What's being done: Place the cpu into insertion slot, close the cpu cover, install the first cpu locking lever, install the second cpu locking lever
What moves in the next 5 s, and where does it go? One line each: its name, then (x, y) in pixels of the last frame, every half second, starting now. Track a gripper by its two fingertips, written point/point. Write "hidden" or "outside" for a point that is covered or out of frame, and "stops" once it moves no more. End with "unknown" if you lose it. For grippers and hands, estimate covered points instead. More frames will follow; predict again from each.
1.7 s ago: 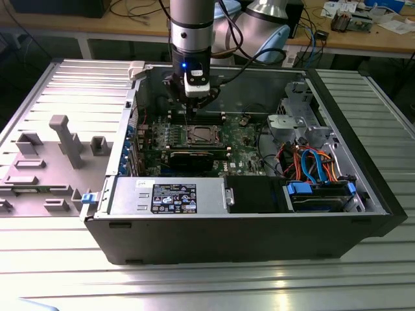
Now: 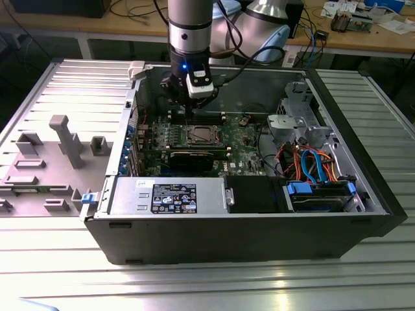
gripper: (189, 118)/(189, 118) (187, 118)/(187, 118) (186, 118)/(186, 118) (185, 118)/(185, 118) (184, 117)/(183, 117) (183, 117)/(182, 117) (179, 117)/(179, 117) (177, 117)/(177, 117) (177, 116)/(177, 116) (177, 112)/(177, 112) (177, 112)/(177, 112)

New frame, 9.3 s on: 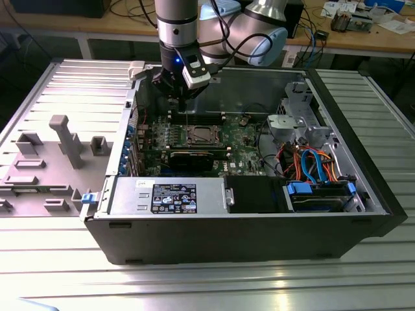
metal CPU locking lever: (187, 117) (190, 117) (193, 118) (196, 118) (198, 119) stops
gripper: (183, 110)/(183, 110) (190, 110)/(190, 110) (192, 111)/(192, 111) (195, 113)/(195, 113) (198, 115)/(197, 115) (197, 116)/(197, 116) (198, 117)/(198, 117) (200, 117)/(199, 117) (202, 117)/(201, 117) (204, 117)/(203, 117) (205, 117)/(205, 117)

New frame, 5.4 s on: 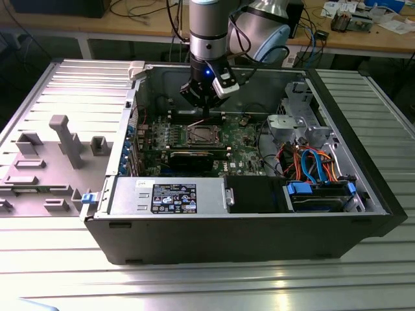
gripper: (206, 118)/(205, 118) (206, 119)/(206, 119) (207, 121)/(207, 121) (208, 123)/(208, 123) stops

